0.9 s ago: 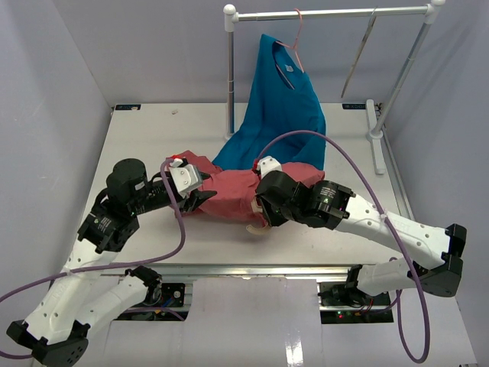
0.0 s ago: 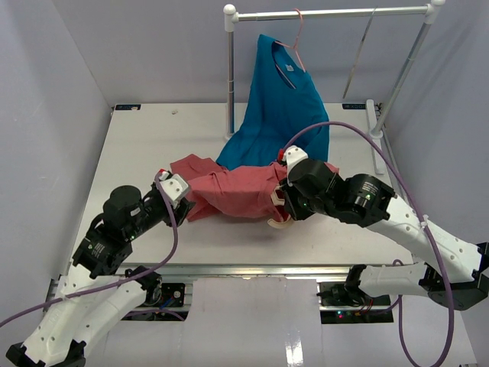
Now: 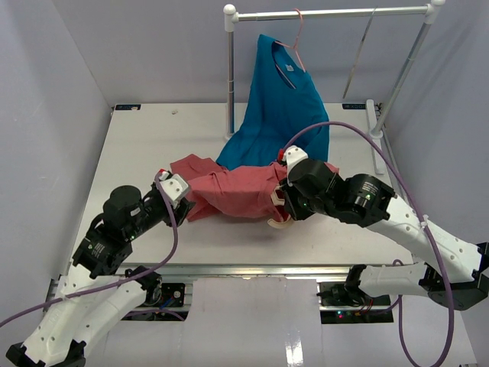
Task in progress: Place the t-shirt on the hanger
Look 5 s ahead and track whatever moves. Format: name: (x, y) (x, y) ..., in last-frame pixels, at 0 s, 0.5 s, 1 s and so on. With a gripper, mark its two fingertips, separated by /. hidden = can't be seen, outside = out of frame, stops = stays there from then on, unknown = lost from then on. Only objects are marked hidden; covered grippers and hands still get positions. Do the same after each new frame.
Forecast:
red t-shirt: (246, 190) (247, 189) (248, 189) (249, 188) (250, 188) (251, 187) (252, 187) (253, 187) stops
wooden hanger: (275, 195) (274, 191) (273, 188) (272, 184) (271, 181) (270, 177) (269, 174) (268, 170) (267, 167) (266, 163) (266, 160)
robot's left gripper: (183, 188)/(196, 202) (192, 194)/(202, 207) (184, 186)/(184, 186) (153, 167)/(153, 167) (152, 158)/(176, 167) (207, 172)/(215, 194) (218, 186)/(222, 207) (221, 186)/(225, 204) (235, 205)/(235, 206) (232, 201)/(233, 202) (230, 214)/(230, 215)
robot's right gripper: (287, 207)/(290, 205) (291, 199)/(295, 197) (294, 199)/(298, 196) (295, 202)/(299, 199) (290, 205)/(294, 203) (273, 201)/(277, 199) (263, 196)/(266, 194) (261, 195)/(264, 193) (262, 194)/(266, 192) (277, 172)/(302, 147) (264, 219)/(264, 191)

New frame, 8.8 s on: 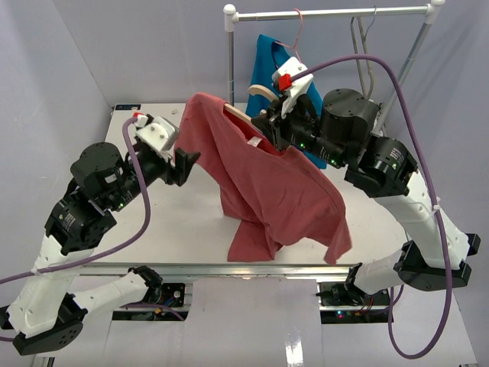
red t-shirt: (264, 182) (264, 203) (264, 219) (268, 219) (268, 218) (264, 218) (260, 219) (256, 220) (251, 221) (247, 221) (242, 222)
wooden hanger: (258, 133) (261, 165) (264, 191) (265, 192) (264, 191) (261, 191) (258, 191) (254, 191) (251, 192) (247, 192) (244, 193)
robot's left gripper: (179, 135)/(200, 152) (205, 135)/(220, 160) (239, 153)/(244, 176) (247, 157)/(249, 181) (248, 168)/(248, 190) (248, 184)/(248, 184) (236, 174)/(236, 174) (223, 177)/(223, 178) (217, 187)/(217, 188) stops
robot's right gripper: (253, 118)/(254, 118) (247, 151)/(248, 150) (251, 180)/(251, 179) (251, 181)/(251, 180) (250, 180)/(250, 179) (246, 186)/(253, 165) (287, 168)/(310, 155) (301, 174)/(318, 165) (304, 178)/(319, 168) (325, 169)/(325, 169) (310, 177)/(325, 168)

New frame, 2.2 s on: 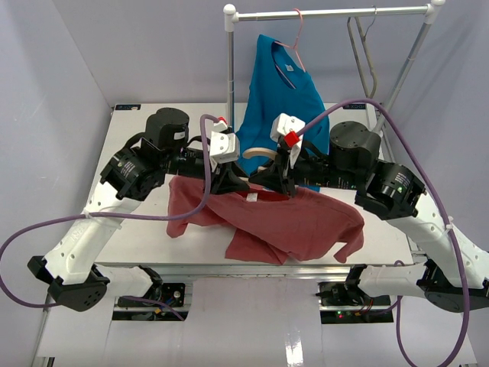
red t-shirt: (267, 218) (262, 219) (258, 219) (253, 220) (249, 221) (245, 222) (240, 222) (236, 223) stops
wooden hanger: (263, 190) (259, 191) (256, 191) (253, 192) (249, 192) (246, 193) (242, 193) (239, 193) stops
robot's left gripper: (250, 179)/(250, 187) (244, 179)/(244, 179) (229, 175)/(230, 175) (219, 181)/(219, 182) (218, 188)/(218, 189) (218, 187)/(218, 187) (223, 188)/(223, 188) (226, 195)/(226, 195) stops
robot's right gripper: (248, 177)/(249, 176) (261, 185)/(275, 162) (298, 166)/(314, 158) (304, 176)/(322, 166) (311, 174)/(312, 173) (327, 168)/(327, 168) (308, 181)/(328, 166) (279, 209)/(287, 182) (272, 214)/(276, 187) (289, 205)/(298, 179) (260, 209)/(263, 180)

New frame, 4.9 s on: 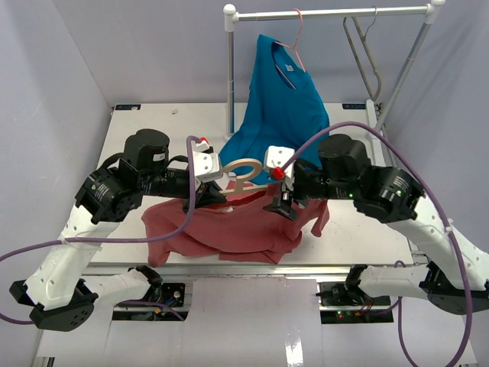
red t-shirt: (235, 225) (235, 226) (235, 227) (233, 222) (264, 220) (272, 192) (271, 164) (267, 144) (262, 125) (261, 113) (261, 110)
wooden hanger: (240, 196) (238, 197) (238, 201) (243, 196) (276, 190) (281, 138) (280, 92) (273, 75) (267, 57) (266, 48) (269, 47)
robot's left gripper: (227, 198)/(227, 199) (226, 200)/(226, 201) (225, 203)/(225, 203) (228, 178)/(232, 190) (217, 143)/(232, 160) (205, 146)/(229, 166) (193, 157)/(217, 176) (191, 168)/(214, 188) (193, 175)/(214, 195) (194, 181)/(214, 202) (200, 184)/(219, 205)
robot's right gripper: (263, 207)/(267, 178) (259, 211)/(261, 191) (268, 203)/(269, 196) (273, 208)/(274, 206) (302, 214)/(303, 213) (299, 164)/(301, 163) (287, 118)/(289, 117) (275, 106)/(276, 105) (270, 89)/(272, 89) (273, 77)/(275, 77) (274, 76)/(275, 76)

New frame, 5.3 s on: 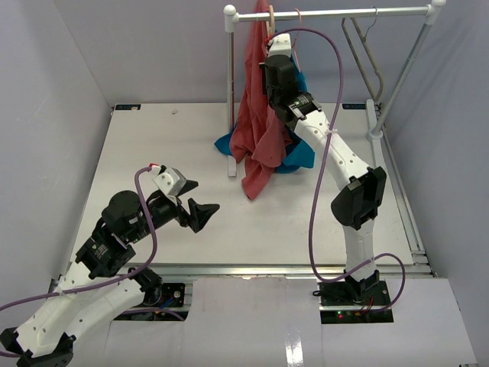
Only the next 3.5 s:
robot's left gripper: (199, 183)/(219, 204) (198, 183)/(218, 204) (211, 180)/(229, 199) (233, 184)/(250, 197) (232, 187)/(250, 200) (229, 190)/(248, 204) (225, 194)/(244, 209) (219, 193)/(237, 210)
robot's right gripper: (273, 77)/(275, 76) (275, 73)/(294, 72) (308, 78)/(317, 77) (315, 130)/(325, 129) (314, 134)/(328, 133) (322, 132)/(341, 133) (284, 179)/(310, 172) (298, 187)/(323, 182)

